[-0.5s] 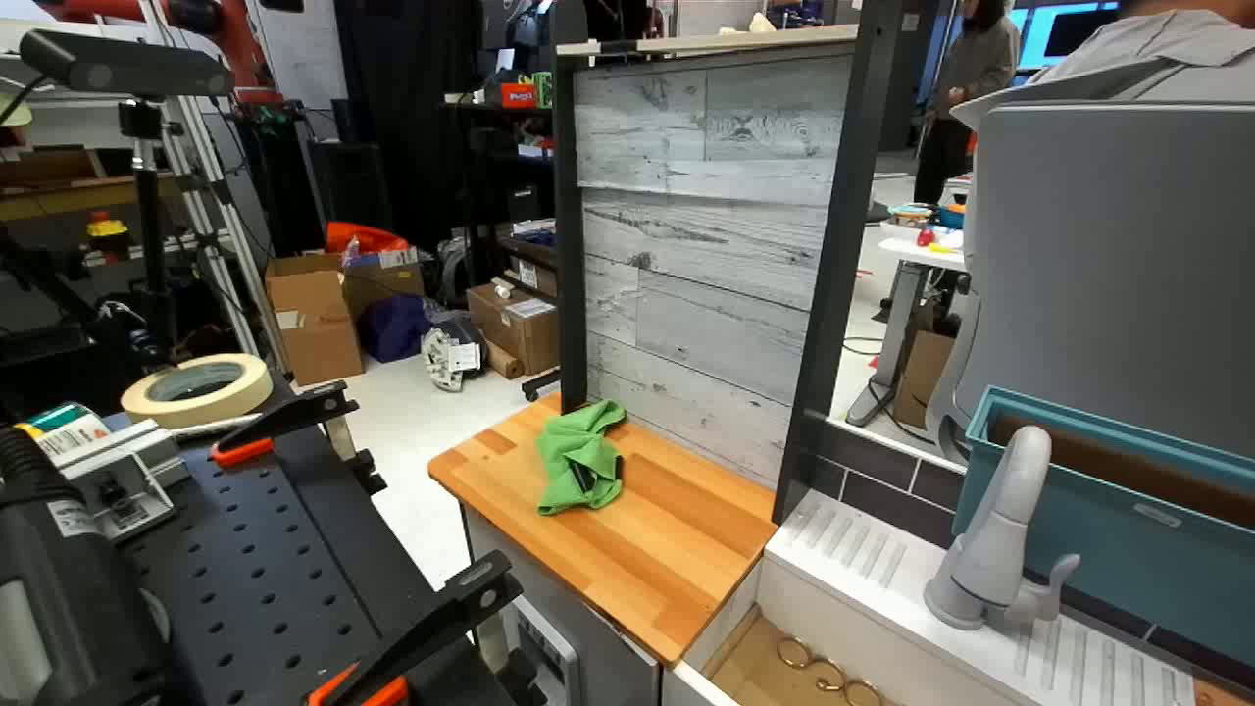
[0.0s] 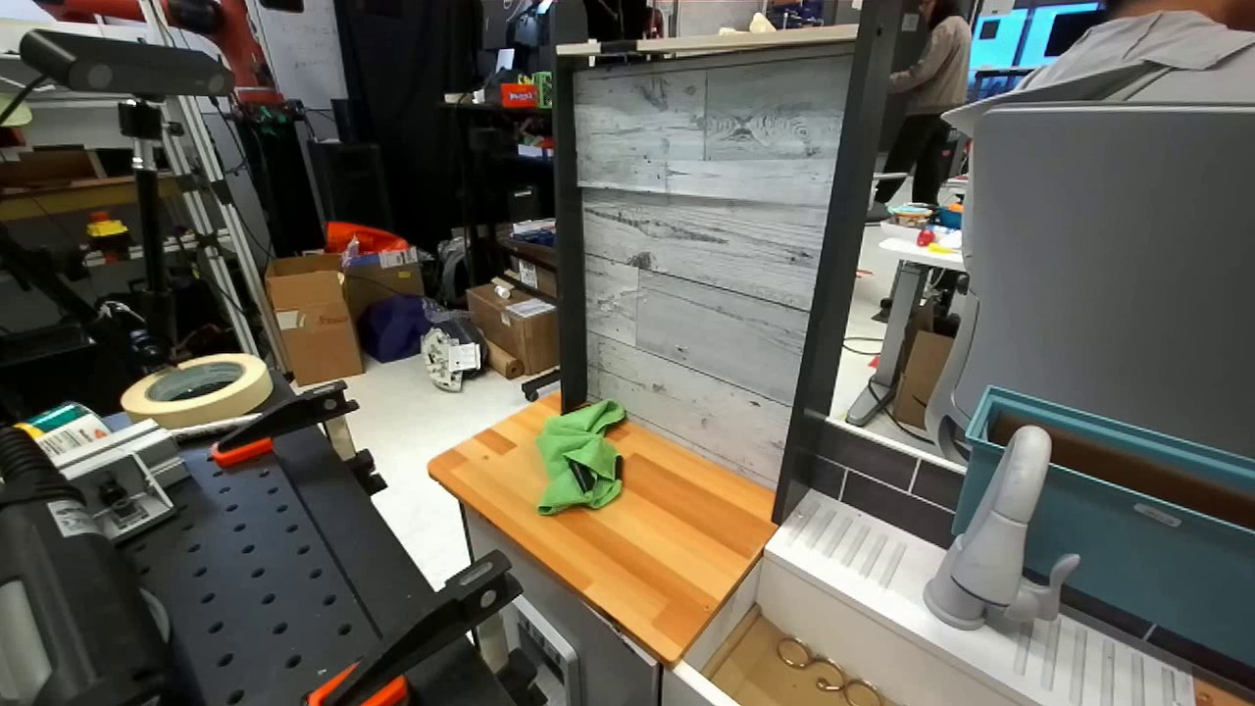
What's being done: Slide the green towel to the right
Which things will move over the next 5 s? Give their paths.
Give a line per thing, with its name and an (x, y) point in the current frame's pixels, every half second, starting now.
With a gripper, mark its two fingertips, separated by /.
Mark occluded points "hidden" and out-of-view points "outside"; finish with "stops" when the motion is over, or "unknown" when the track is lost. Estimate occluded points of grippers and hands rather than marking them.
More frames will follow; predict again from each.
green towel: (580, 459) (580, 459) (580, 459) (580, 459) (580, 459) (580, 459) (580, 459) (580, 459) (580, 459) (583, 460) (602, 472)
gripper: (384, 15)/(292, 10) (399, 62)/(325, 61) (463, 226)/(439, 213) (505, 357)/(500, 328) (511, 410)/(502, 378) (514, 408)/(505, 376) (521, 419)/(532, 379) (542, 456)/(567, 411) (542, 482)/(573, 439) (552, 493)/(581, 450) (566, 510)/(596, 466)

